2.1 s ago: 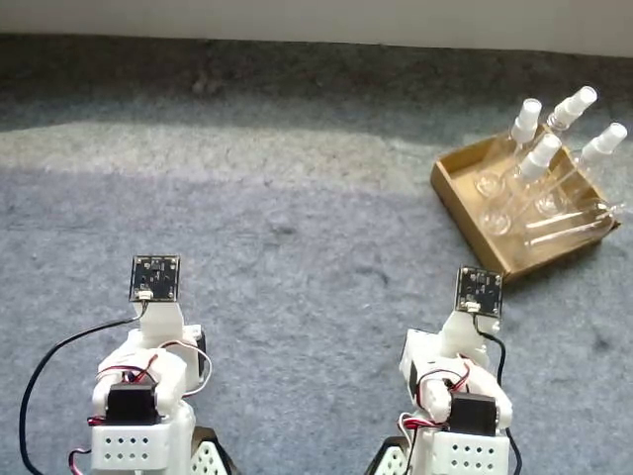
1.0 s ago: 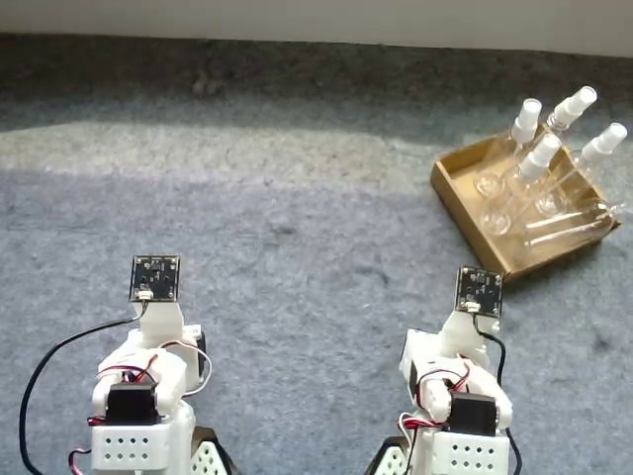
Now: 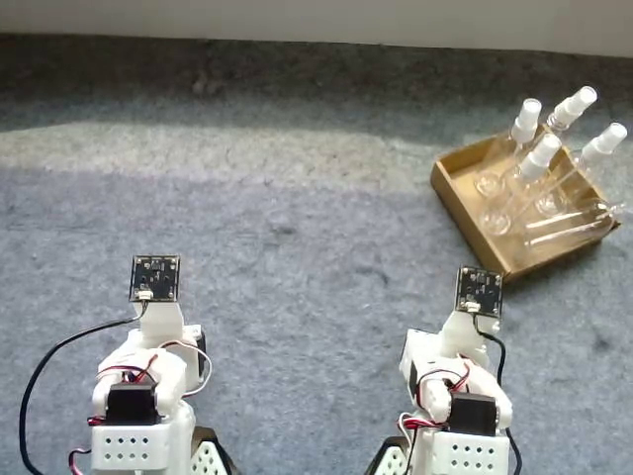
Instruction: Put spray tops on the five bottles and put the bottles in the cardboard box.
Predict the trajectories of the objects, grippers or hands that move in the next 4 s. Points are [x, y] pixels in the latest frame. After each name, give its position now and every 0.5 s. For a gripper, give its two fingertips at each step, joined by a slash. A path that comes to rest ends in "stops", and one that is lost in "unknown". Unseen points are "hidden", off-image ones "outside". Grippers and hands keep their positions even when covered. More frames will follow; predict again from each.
right gripper: [442, 382]/[433, 380] [442, 382]/[433, 380] [442, 382]/[433, 380] [436, 381]/[427, 380] [440, 346]/[431, 345] [440, 346]/[431, 345] [428, 380]/[419, 380] stops

